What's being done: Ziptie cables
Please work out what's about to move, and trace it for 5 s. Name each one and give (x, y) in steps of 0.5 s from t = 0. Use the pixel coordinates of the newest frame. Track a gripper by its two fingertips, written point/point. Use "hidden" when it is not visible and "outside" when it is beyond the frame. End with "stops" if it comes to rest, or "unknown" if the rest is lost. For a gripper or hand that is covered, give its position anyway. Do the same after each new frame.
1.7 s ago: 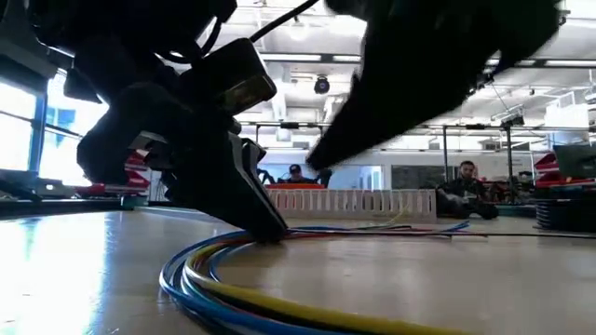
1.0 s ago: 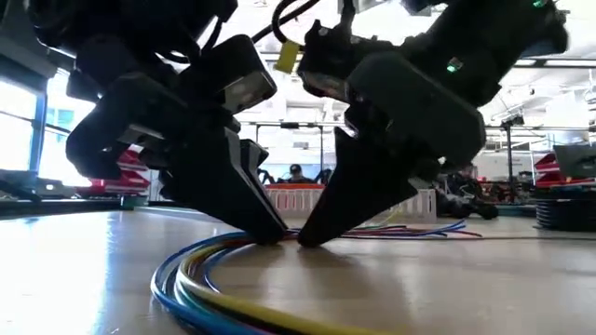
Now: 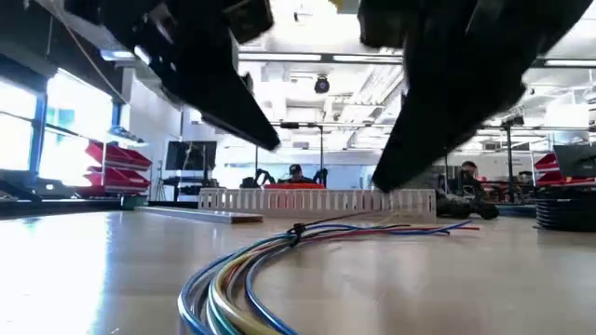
black zip tie: (410, 209) (413, 208) (414, 207) (414, 207) (413, 207) (409, 205) (403, 203) (397, 201) (396, 201) (398, 201) (402, 202)
white slotted cable duct: (318, 203) (318, 203) (312, 187) (302, 161) (230, 162) (187, 159) (172, 148) (157, 137) (163, 171) (200, 193) (255, 199)
left gripper: (270, 149)/(278, 142) (266, 160)/(272, 156) (265, 158)/(271, 156) (266, 149)/(272, 145) (192, 157)/(199, 152) (131, 149)/(139, 142) (93, 127)/(101, 119) (54, 105)/(63, 96) (96, 163)/(105, 156) (156, 183)/(164, 178) (215, 166)/(221, 161)
right gripper: (385, 192)/(374, 181) (381, 123)/(369, 115) (385, 93)/(373, 86) (396, 89)/(384, 82) outside outside outside (406, 20)/(393, 8) (406, 20)/(393, 8) (401, 30)/(388, 18) (392, 49)/(380, 34)

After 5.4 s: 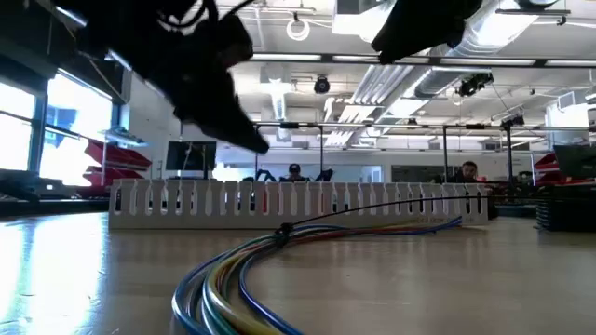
multicolored cable bundle: (286, 263) (286, 263) (286, 263) (302, 245) (320, 207) (326, 204) (326, 214) (326, 214) (326, 214) (326, 218) (346, 147)
black zip tie: (405, 202) (405, 202) (405, 202) (408, 170) (449, 157) (415, 201) (372, 228) (372, 228) (375, 233) (370, 269) (389, 153)
left gripper: (262, 153)/(267, 147) (240, 116)/(244, 102) (220, 82)/(222, 61) (209, 67)/(207, 42) (213, 52)/(213, 25) (168, 65)/(192, 37) (159, 104)/(201, 75) (168, 114)/(225, 125) (244, 164)/(310, 174) (312, 261)/(350, 256) outside
right gripper: (385, 63)/(373, 47) (360, 153)/(330, 136) (335, 238)/(290, 220) (321, 195)/(302, 187) (333, 78)/(325, 73) (350, 65)/(343, 27) (385, 98)/(372, 36) (428, 48)/(416, 22) outside outside outside

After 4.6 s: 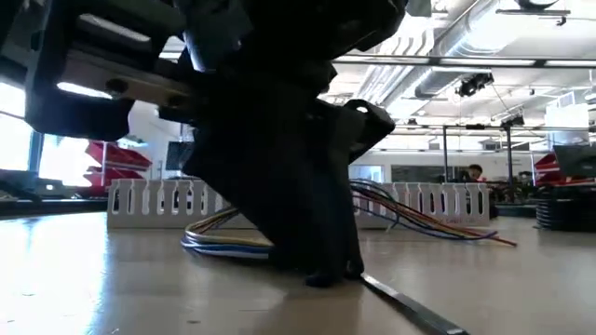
multicolored cable bundle: (326, 219) (351, 129) (367, 95) (377, 99) (386, 102) (373, 66) (370, 55) (335, 99) (310, 130) (308, 145) (307, 152)
black zip tie: (368, 277) (394, 122) (404, 52) (402, 39) (400, 26) (353, 21) (341, 57) (340, 121) (329, 153) (326, 160) (328, 162)
left gripper: (323, 282)/(355, 274) outside outside outside outside outside outside (215, 33)/(223, 26) (191, 74)/(198, 66) (158, 138)/(164, 129) (130, 172)/(135, 164)
right gripper: outside outside outside outside (367, 17)/(359, 9) (350, 64)/(343, 55) (382, 89)/(375, 82) (388, 126)/(382, 121) (375, 140)/(369, 135) (365, 140)/(360, 135) (368, 141)/(362, 136)

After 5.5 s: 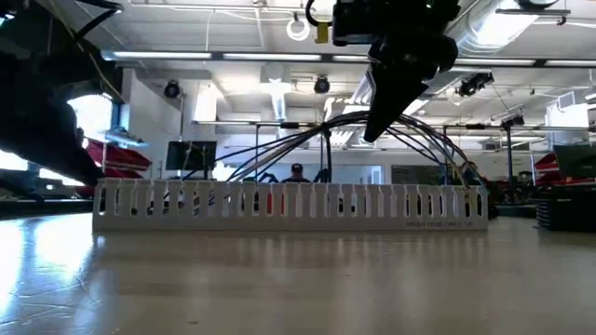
multicolored cable bundle: (300, 158) (312, 165) (312, 172) (292, 167) (284, 173) (298, 184) (307, 193) (314, 195) (320, 197) stops
black zip tie: (329, 162) (359, 172) (362, 181) (323, 169) (320, 170) (333, 182) (335, 188) (329, 183) (323, 178) (323, 174) (326, 169)
left gripper: (102, 189)/(108, 182) (104, 196)/(111, 190) (106, 196)/(113, 190) (115, 153)/(122, 148) (112, 140)/(119, 135) (113, 139)/(120, 134) (114, 139)/(121, 134) (115, 137)/(122, 132) (117, 136)/(124, 131) (119, 134)/(126, 128) (121, 132)/(128, 126)
right gripper: (371, 142)/(365, 138) (402, 153)/(396, 149) (406, 167)/(399, 164) (365, 151)/(359, 147) (361, 158)/(355, 154) (395, 169)/(388, 167) (434, 172)/(427, 170) (418, 162)/(408, 163) (403, 151)/(388, 156) (413, 173)/(399, 175) (430, 203)/(417, 201)

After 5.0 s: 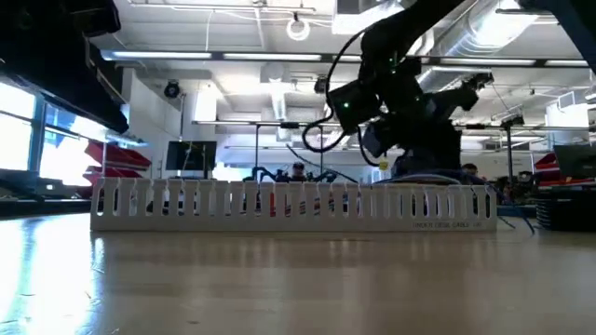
multicolored cable bundle: (321, 197) (321, 201) (321, 204) (317, 204) (314, 205) stops
black zip tie: (326, 169) (329, 147) (330, 128) (330, 127) stops
left gripper: (121, 132)/(128, 126) (121, 132)/(127, 126) (120, 133)/(127, 127) (119, 138)/(126, 132) (119, 142)/(126, 136) (119, 144)/(127, 137) (122, 141)/(130, 134) (125, 138)/(133, 131) (126, 138)/(133, 130) (127, 140)/(134, 133) (125, 150)/(132, 144)
right gripper: (430, 203)/(417, 201) (448, 181)/(439, 179) (465, 162)/(458, 160) (474, 156)/(468, 153) (484, 149)/(478, 146) (486, 153)/(479, 149) (475, 172)/(468, 168) (464, 192)/(458, 187) (475, 203)/(468, 198) (463, 185)/(455, 181) (468, 195)/(460, 190)

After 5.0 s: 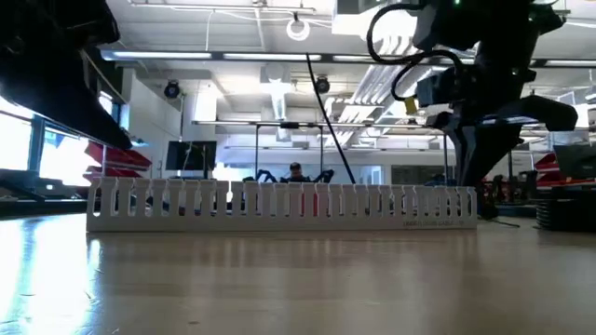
multicolored cable bundle: (312, 205) (312, 205) (312, 205) (313, 205) (326, 207) (319, 207) (315, 207) (318, 207) (328, 210) stops
black zip tie: (328, 123) (328, 123) (329, 123) (332, 122) (346, 120) (342, 119) (339, 119) (342, 120) (361, 121) (361, 115) (359, 112)
white slotted cable duct: (282, 207) (282, 207) (282, 207) (282, 207) (282, 207) (274, 206) (269, 206) (274, 206) (296, 208) (301, 208) (301, 208)
left gripper: (125, 150)/(132, 144) (125, 150)/(132, 144) (125, 150)/(132, 144) (125, 150)/(132, 144) (126, 149)/(133, 143) (112, 152)/(128, 147) (134, 150)/(147, 145) (156, 161)/(163, 157) (173, 168)/(180, 165) (181, 186)/(189, 183) (259, 192)/(266, 189)
right gripper: (468, 195)/(460, 190) (468, 191)/(459, 187) (468, 187)/(458, 183) (468, 195)/(460, 191) (487, 217)/(479, 211) (453, 165)/(443, 161) (421, 146)/(414, 142) (423, 188)/(416, 184) (376, 165)/(370, 160) (332, 149)/(325, 138) (327, 117)/(319, 107)

